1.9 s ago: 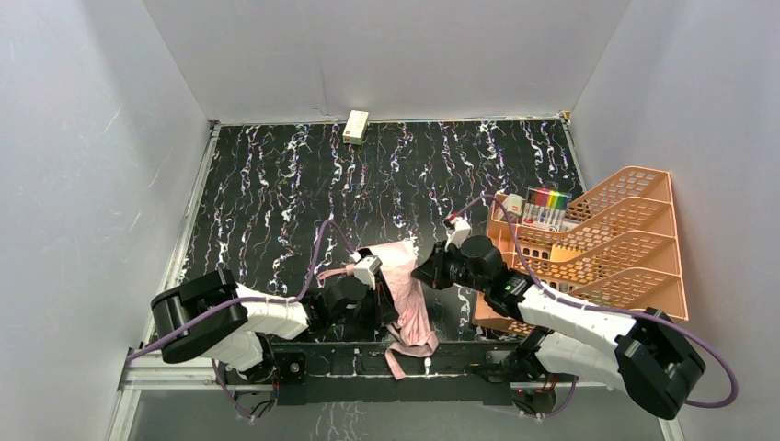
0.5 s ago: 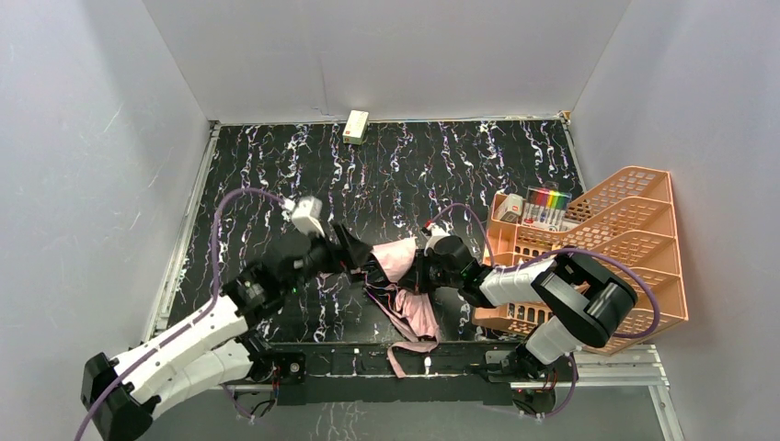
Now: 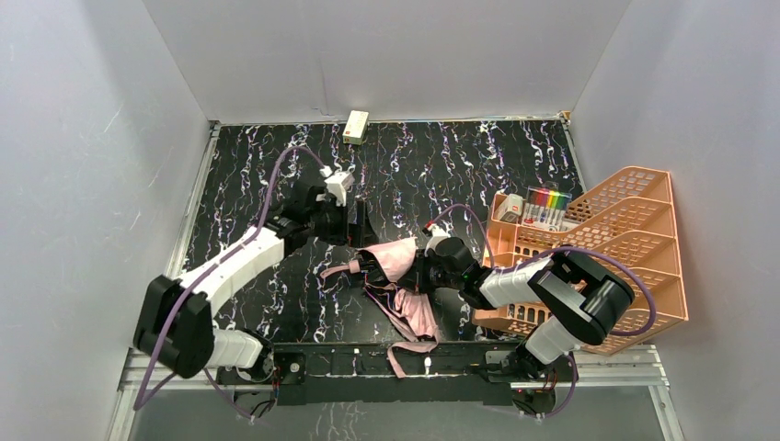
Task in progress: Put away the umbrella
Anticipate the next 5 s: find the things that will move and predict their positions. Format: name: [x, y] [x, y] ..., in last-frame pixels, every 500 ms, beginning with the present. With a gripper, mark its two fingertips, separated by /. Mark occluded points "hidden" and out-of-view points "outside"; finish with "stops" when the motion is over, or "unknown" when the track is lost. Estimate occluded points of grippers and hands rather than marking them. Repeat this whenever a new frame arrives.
pink folding umbrella: [397, 289] [397, 289] [397, 289] [397, 289] [398, 290] [399, 288] [400, 283] [402, 274] stops
robot's left gripper: [353, 236]/[378, 241] [372, 232]/[388, 248] [376, 258]/[388, 272] [376, 267]/[388, 286] [377, 277]/[381, 284] [376, 273]/[380, 280] [378, 261]/[380, 269] [386, 244]/[387, 252] stops
robot's right gripper: [401, 283]/[401, 283] [401, 283]/[401, 283] [401, 283]/[401, 283] [401, 283]/[401, 283] [404, 284]/[404, 284] [430, 272]/[437, 271] [439, 247]/[458, 241] [426, 243]/[448, 227] [410, 222]/[422, 202] [405, 249]/[411, 230] [407, 254]/[413, 240]

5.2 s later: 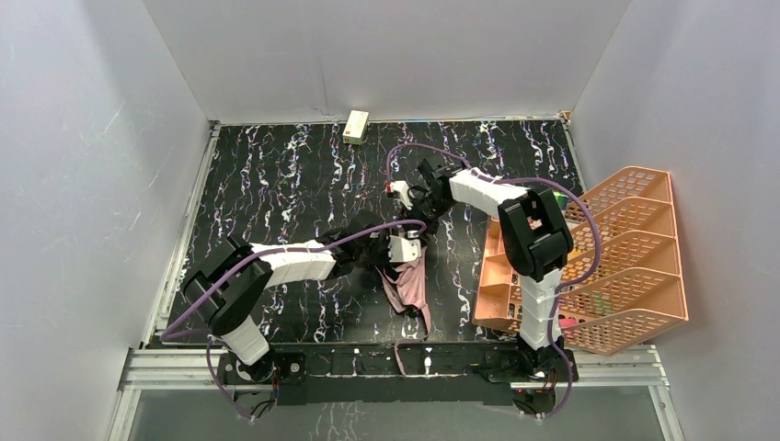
pink folding umbrella: [401, 268] [395, 254] [389, 250] stops
robot's left gripper: [385, 240]/[386, 249] [380, 205]/[389, 223] [322, 190]/[345, 205] [344, 187]/[361, 207] [368, 201]/[378, 226] [373, 214]/[378, 237] [375, 233]/[377, 240] [373, 242]/[374, 248] [367, 240]/[370, 245] stops
robot's right gripper: [408, 252]/[412, 242] [408, 251]/[412, 240] [404, 242]/[410, 228] [400, 239]/[404, 226] [400, 241]/[402, 228] [400, 242]/[402, 229] [400, 243]/[402, 230] [402, 259]/[407, 234] [405, 289]/[424, 274] [415, 297]/[430, 291] [423, 300]/[423, 300]

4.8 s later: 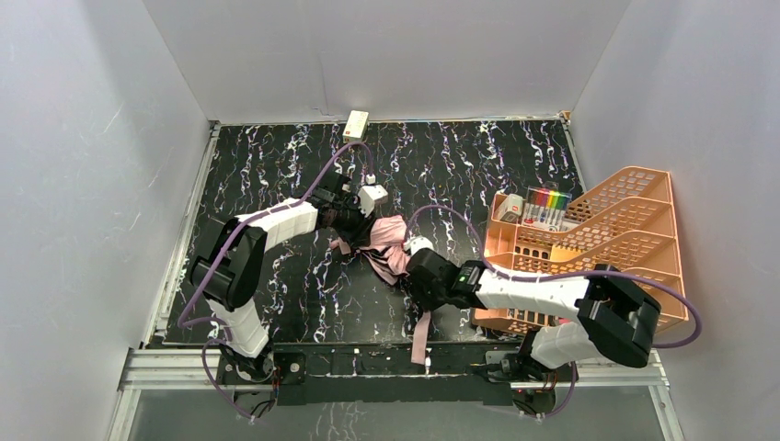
pink folding umbrella: [384, 249] [383, 252] [383, 253] [383, 248] [383, 245] [381, 229] [383, 226] [387, 233] [391, 241] [394, 246] [396, 248]
robot's left gripper: [363, 237]/[367, 243] [363, 244]/[367, 249] [363, 245]/[367, 250] [363, 237]/[368, 242] [364, 234]/[369, 240] [361, 218]/[366, 224] [362, 217]/[366, 223] [363, 226]/[366, 232] [373, 232]/[375, 238] [379, 235]/[380, 242] [379, 235]/[380, 242]
robot's right gripper: [422, 301]/[422, 301] [415, 321]/[415, 321] [413, 324]/[413, 324] [409, 305]/[409, 305] [413, 315]/[413, 315] [399, 343]/[401, 331] [414, 260]/[432, 249] [427, 222]/[446, 212] [408, 211]/[419, 191] [397, 229]/[399, 207] [403, 237]/[405, 214]

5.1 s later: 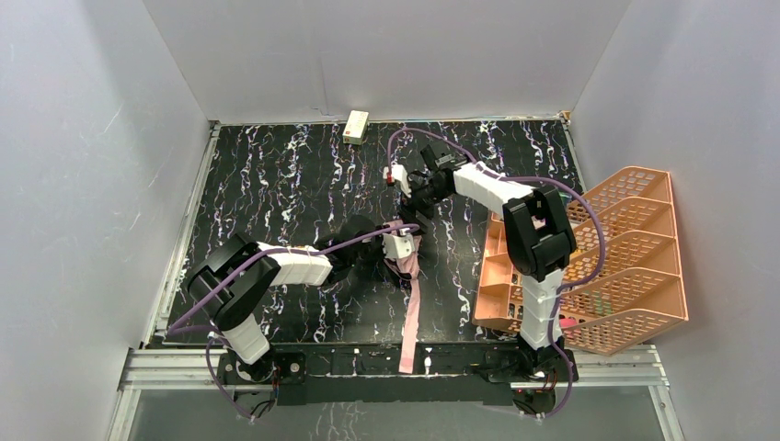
robot's left gripper: [379, 235]/[380, 242] [379, 235]/[380, 242] [375, 229]/[380, 244] [358, 209]/[374, 229] [328, 197]/[347, 211] [360, 200]/[372, 219] [372, 214]/[381, 234] [374, 228]/[380, 241] stops
robot's right gripper: [403, 236]/[405, 214] [402, 243]/[404, 225] [402, 243]/[403, 229] [402, 243]/[404, 228] [400, 236]/[404, 220] [400, 240]/[402, 225] [400, 241]/[402, 226] [400, 241]/[401, 226] [401, 242]/[402, 227] [407, 256]/[416, 232] [436, 219]/[455, 205]

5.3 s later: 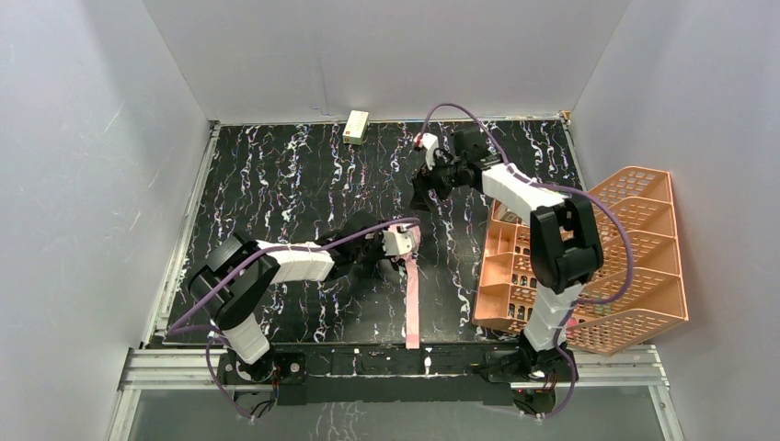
robot's left gripper: [375, 232]/[378, 244] [374, 231]/[376, 242] [374, 231]/[376, 243] [368, 225]/[375, 242] [334, 217]/[351, 230] [338, 212]/[355, 225] [368, 217]/[379, 232] [373, 226]/[380, 240] [367, 231]/[374, 243] [367, 240]/[374, 252] [369, 245]/[373, 252]
robot's right gripper: [408, 207]/[421, 188] [397, 241]/[403, 221] [402, 244]/[406, 232] [400, 245]/[403, 236] [396, 245]/[400, 234] [392, 246]/[393, 234] stops

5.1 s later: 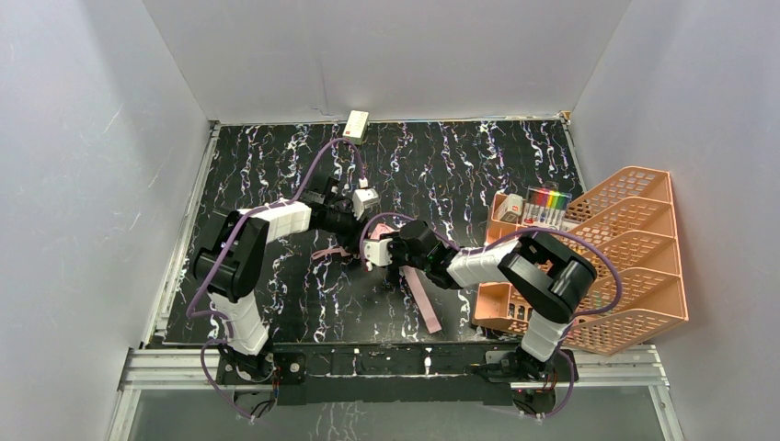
robot's right gripper: [393, 247]/[393, 235] [398, 259]/[404, 234] [413, 274]/[434, 260] [423, 299]/[446, 291] [427, 299]/[445, 293] [425, 299]/[431, 297] [413, 301]/[413, 301] [400, 316]/[400, 316] [403, 335]/[403, 335] [416, 347]/[420, 345] [426, 302]/[447, 299]

